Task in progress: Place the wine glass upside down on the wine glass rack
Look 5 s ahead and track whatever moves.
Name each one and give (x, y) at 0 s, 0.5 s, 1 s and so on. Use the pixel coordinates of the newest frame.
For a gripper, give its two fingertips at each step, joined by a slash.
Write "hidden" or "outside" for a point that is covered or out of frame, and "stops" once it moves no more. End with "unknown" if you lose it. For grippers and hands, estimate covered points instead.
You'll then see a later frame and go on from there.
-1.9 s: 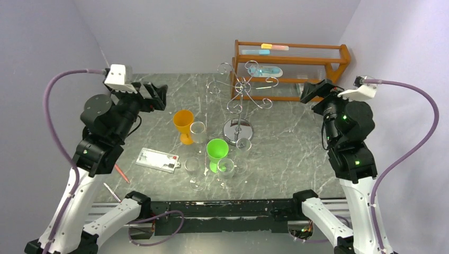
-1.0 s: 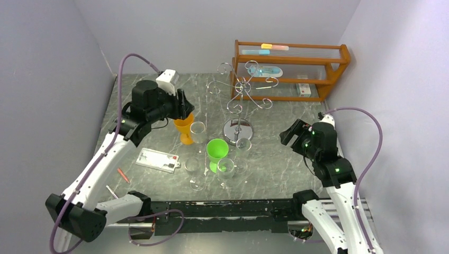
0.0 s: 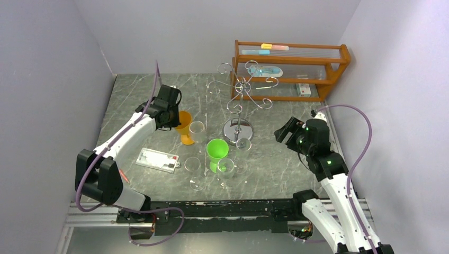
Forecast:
orange plastic wine glass: (184, 127) (172, 85) (175, 42) (240, 36) (257, 38) (259, 43) (258, 46) (258, 50) (259, 55) (268, 49) (279, 44)
robot's left gripper: (175, 124)/(175, 124) (162, 86)/(162, 86) (152, 44)/(153, 44) (226, 27)/(226, 27) (241, 38)/(241, 38) (245, 42)/(245, 42) (244, 45)/(244, 45) (243, 47)/(243, 47) (248, 53)/(248, 53) (248, 55)/(249, 59) (216, 59)/(225, 65)
robot's right gripper: (276, 132)/(291, 139) (287, 111)/(303, 120) (288, 80)/(301, 85) (279, 52)/(281, 55) (284, 46)/(279, 45) (283, 37)/(277, 38) (293, 43)/(285, 42) (303, 40)/(288, 46) (295, 42)/(289, 45) (292, 46)/(292, 46) (300, 37)/(300, 37)

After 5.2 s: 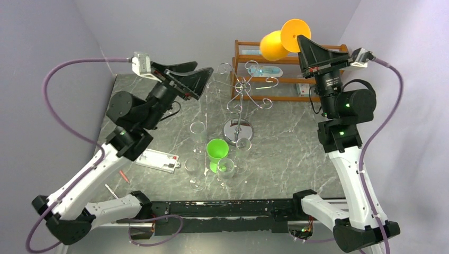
orange plastic wine glass: (283, 41) (288, 47) (268, 69) (262, 82) (268, 84) (274, 87) (278, 89) (269, 94) stops
clear wine glass: (199, 136) (199, 136) (199, 136) (199, 136) (199, 136) (199, 136) (199, 136) (199, 136) (199, 136) (197, 133) (188, 113)
robot's left gripper: (196, 62)/(211, 68) (177, 85)/(197, 91) (178, 98)/(199, 103) (179, 101)/(199, 107) (178, 101)/(199, 107) (178, 103)/(199, 108) (177, 105)/(198, 111) (180, 111)/(201, 117) (183, 123)/(199, 124) (184, 130)/(193, 130) (188, 130)/(189, 130)
robot's right gripper: (299, 36)/(299, 36) (289, 38)/(289, 38) (263, 56)/(263, 56) (259, 73)/(259, 73) (270, 75)/(270, 75) (275, 73)/(275, 73) (273, 73)/(276, 76) (278, 73)/(287, 80) (288, 104)/(300, 111) (285, 119)/(297, 125) (285, 121)/(296, 126)

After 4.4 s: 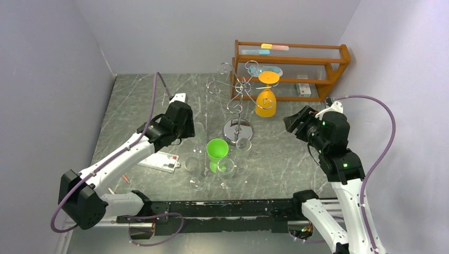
clear wine glass: (199, 136) (190, 117) (181, 98) (189, 77) (238, 62) (261, 70) (284, 78) (298, 84) (302, 89) (306, 95) (290, 114)
robot's left gripper: (183, 130)/(193, 130) (189, 130)/(190, 130) (173, 115)/(174, 115) (168, 77)/(169, 77) (226, 64)/(227, 64) (255, 73)/(256, 73) (268, 78)/(268, 78) (275, 83)/(275, 84) (264, 84)/(271, 90) (226, 97)/(239, 103) (209, 108)/(227, 115)
robot's right gripper: (286, 119)/(297, 124) (285, 121)/(296, 127) (286, 117)/(297, 124) (279, 103)/(289, 108) (283, 90)/(289, 92) (292, 79)/(289, 81) (305, 78)/(298, 74) (307, 74)/(306, 73) (310, 71)/(309, 71) (314, 80)/(314, 80) (291, 107)/(292, 108)

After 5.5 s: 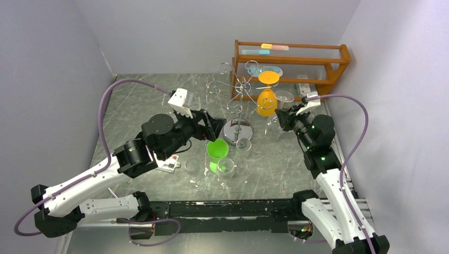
clear wine glass: (278, 116) (270, 112) (266, 113) (262, 114) stops
robot's left gripper: (206, 113)/(225, 119) (205, 114)/(224, 121) (206, 116)/(225, 123) (206, 118)/(224, 125) (204, 118)/(223, 124) (205, 118)/(224, 125) (205, 119)/(223, 125) (200, 117)/(220, 123) (193, 114)/(213, 119) (183, 102)/(207, 105) (180, 105)/(200, 106)
robot's right gripper: (277, 109)/(279, 108) (269, 106)/(271, 105) (263, 107)/(264, 106) (258, 109)/(259, 108) (259, 110)/(260, 109) (261, 112)/(262, 111) (265, 109)/(267, 108) (265, 112)/(275, 106) (271, 120)/(282, 116) (269, 126)/(279, 124) (267, 133)/(277, 128)

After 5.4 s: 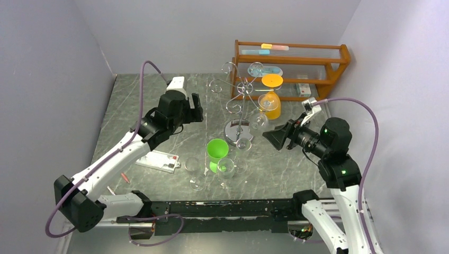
clear champagne flute: (194, 173) (194, 173) (194, 173) (194, 173) (194, 173) (194, 173) (190, 170) (183, 151) (174, 126) (166, 115) (168, 110)
robot's left gripper: (182, 110)/(202, 109) (183, 111)/(201, 110) (181, 110)/(199, 109) (176, 108)/(194, 107) (162, 108)/(182, 105) (144, 112)/(164, 105) (140, 120)/(159, 111) (144, 131)/(159, 119) (153, 133)/(159, 119) (159, 113)/(158, 102) (157, 96)/(156, 95)
robot's right gripper: (264, 133)/(275, 128) (261, 128)/(271, 123) (227, 159)/(235, 149) (202, 170)/(214, 157) (191, 173)/(202, 161) (183, 173)/(189, 164) (184, 170)/(184, 170) (180, 142)/(181, 142) (177, 125)/(177, 125) (183, 122)/(183, 122) (185, 120)/(185, 120)

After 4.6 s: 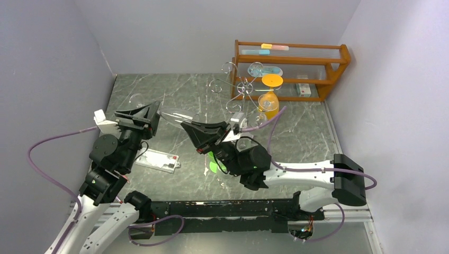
clear champagne flute: (166, 114) (169, 109) (173, 101) (181, 97) (185, 98) (188, 103) (190, 103) (193, 103) (194, 104) (196, 107) (198, 110)
robot's left gripper: (159, 110)/(158, 101) (156, 95)/(155, 94) (166, 85)/(167, 84) (187, 87)/(189, 88) (191, 89)/(192, 91) (191, 94)/(196, 100) (197, 97)/(200, 100) (199, 96)/(202, 100) (201, 99)/(202, 100) (202, 103)/(203, 106) (208, 105)/(209, 107)
robot's right gripper: (184, 121)/(184, 121) (185, 120)/(185, 120) (192, 125)/(208, 115) (192, 81)/(208, 80) (176, 80)/(182, 82) (189, 86)/(189, 86) (197, 84)/(197, 84) (198, 83)/(198, 83) (194, 87)/(194, 87) (200, 78)/(205, 87) (226, 68)/(234, 75)

